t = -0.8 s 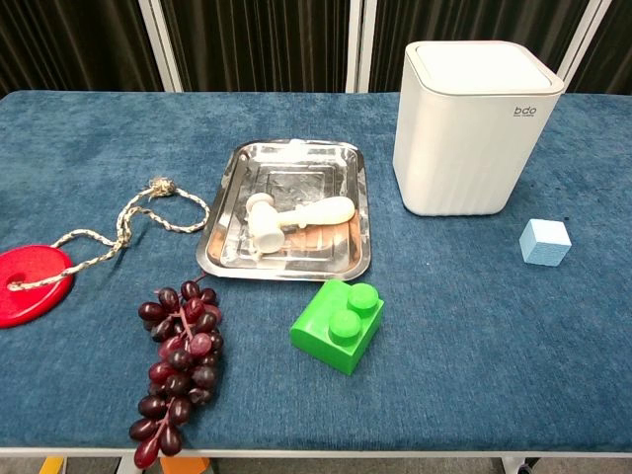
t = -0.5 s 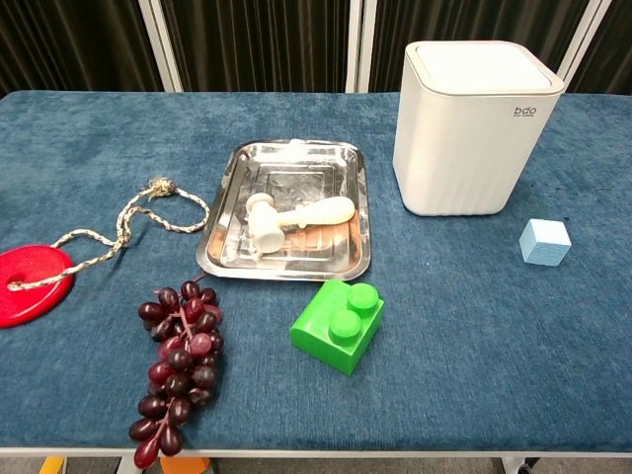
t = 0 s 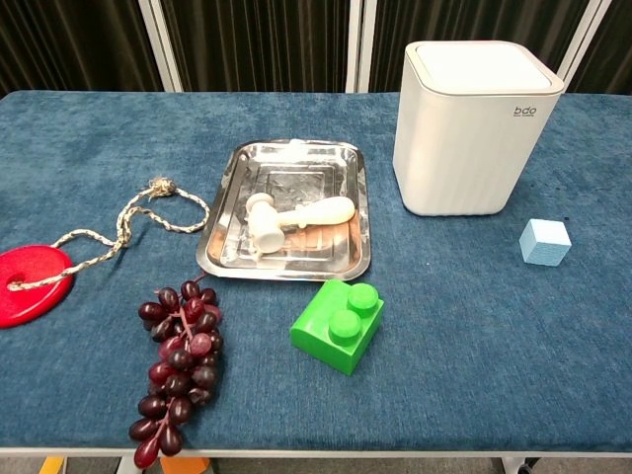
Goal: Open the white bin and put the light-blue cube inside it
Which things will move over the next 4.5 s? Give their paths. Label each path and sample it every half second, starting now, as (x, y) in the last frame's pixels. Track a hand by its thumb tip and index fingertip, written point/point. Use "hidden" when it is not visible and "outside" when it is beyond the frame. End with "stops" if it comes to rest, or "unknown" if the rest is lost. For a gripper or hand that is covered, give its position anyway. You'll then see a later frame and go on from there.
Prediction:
white bin with hinged lid: (471, 126) (471, 126) (471, 126) (470, 118) (470, 113) stops
light-blue cube: (545, 242) (545, 242) (545, 242) (545, 242) (545, 242) (545, 242) (551, 223) (599, 2) hidden hidden
black and white robot hand: outside (503, 159)/(469, 76) (512, 150)/(482, 61) outside (630, 247)/(586, 163) (574, 277)/(529, 210) (563, 243)/(538, 199) outside (515, 36)/(504, 0) outside

